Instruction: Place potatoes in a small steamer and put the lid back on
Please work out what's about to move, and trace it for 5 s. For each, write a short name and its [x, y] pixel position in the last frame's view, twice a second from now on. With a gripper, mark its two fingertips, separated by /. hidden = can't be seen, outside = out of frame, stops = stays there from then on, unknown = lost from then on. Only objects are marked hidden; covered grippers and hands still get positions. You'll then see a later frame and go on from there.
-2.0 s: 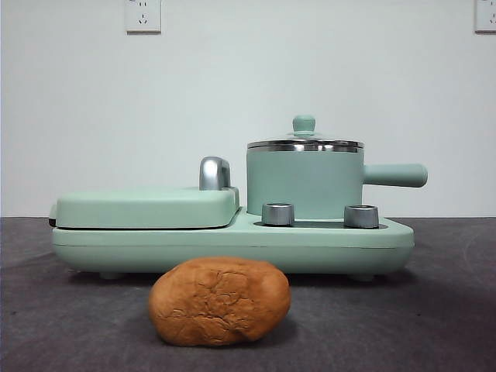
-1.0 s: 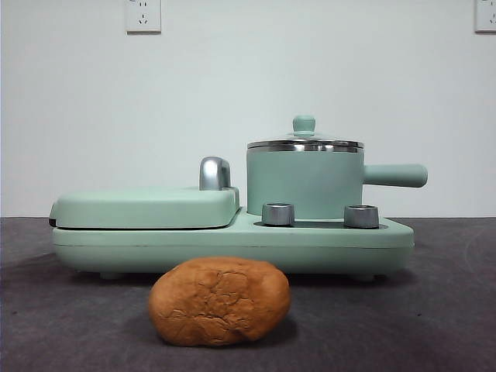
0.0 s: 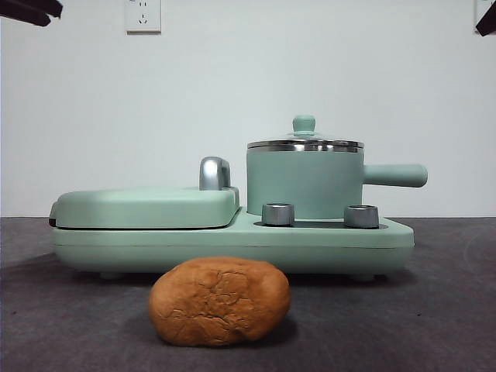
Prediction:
glass lid with green knob: [305, 137] [305, 137] [305, 137] [305, 137] [305, 137] [305, 137] [305, 137] [305, 137] [301, 109] [274, 59] [223, 35]
left gripper: [61, 12]/[49, 22] [125, 14]/[108, 27] [216, 53]/[195, 63] [279, 75]/[258, 83] [314, 90]/[292, 97] [320, 114]/[299, 118] [319, 126]/[300, 129] [319, 125]/[302, 128] [314, 94]/[297, 97] [288, 34]/[271, 39] [239, 2]/[221, 7]
right gripper: [477, 28]/[483, 35] [477, 28]/[483, 35] [477, 28]/[483, 35] [477, 28]/[483, 35] [477, 28]/[483, 35] [477, 28]/[483, 35] [477, 28]/[483, 35] [477, 28]/[483, 35] [477, 28]/[483, 35] [468, 27]/[480, 32] [439, 34]/[459, 37]

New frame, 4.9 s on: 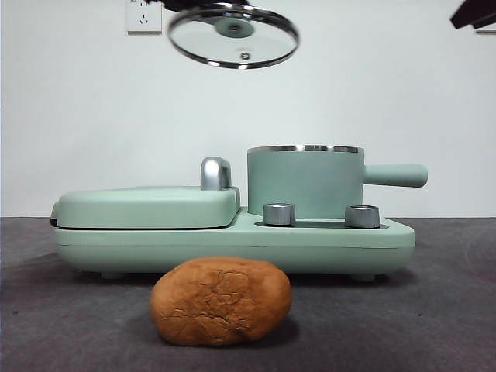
brown potato: [219, 301] [219, 301] [219, 301] [219, 301] [232, 250] [278, 123] [326, 48] [314, 108] [305, 147] hidden hidden
glass lid with green knob: [233, 36] [180, 35] [91, 42] [69, 40] [56, 40] stops
left gripper: [250, 3]/[232, 8] [197, 0]/[180, 5] [115, 6]/[99, 11] outside outside outside outside outside outside outside outside
right gripper: [453, 24]/[474, 26] [380, 75]/[397, 80] [289, 154]/[307, 155] [255, 248]/[281, 241] [249, 249]/[282, 242] [294, 118]/[329, 120] [330, 40]/[363, 46] [317, 103]/[344, 103] [306, 149]/[329, 145] [303, 168]/[326, 165] [333, 121]/[364, 121]

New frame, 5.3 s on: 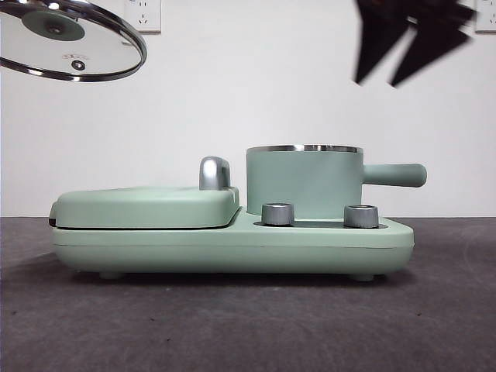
glass lid with green knob: [57, 39] [79, 34] [152, 47] [229, 80] [273, 103] [304, 123] [302, 132] [302, 135] stops
left gripper: outside outside [177, 17]/[158, 22] [244, 55]/[226, 60] [287, 82]/[269, 86] [317, 107]/[300, 111] [315, 118]/[298, 121] [316, 123]/[299, 126] stops
right gripper: [357, 82]/[393, 84] [439, 60]/[475, 70] [489, 5]/[494, 10] outside outside outside outside outside outside outside outside

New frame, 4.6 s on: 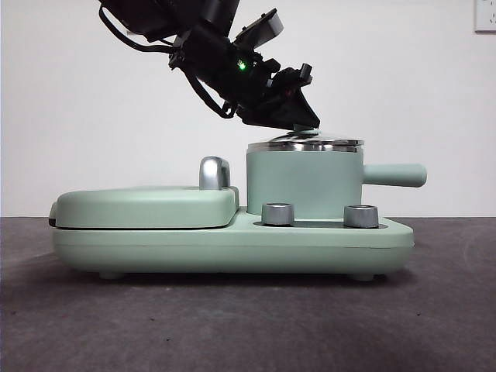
left gripper: [319, 125]/[301, 128] [317, 126]/[300, 129] [319, 121]/[298, 125] [316, 103]/[291, 109] [266, 50]/[241, 65] [176, 16]/[153, 38] [104, 7]/[77, 34] [55, 30]/[22, 63] outside outside outside

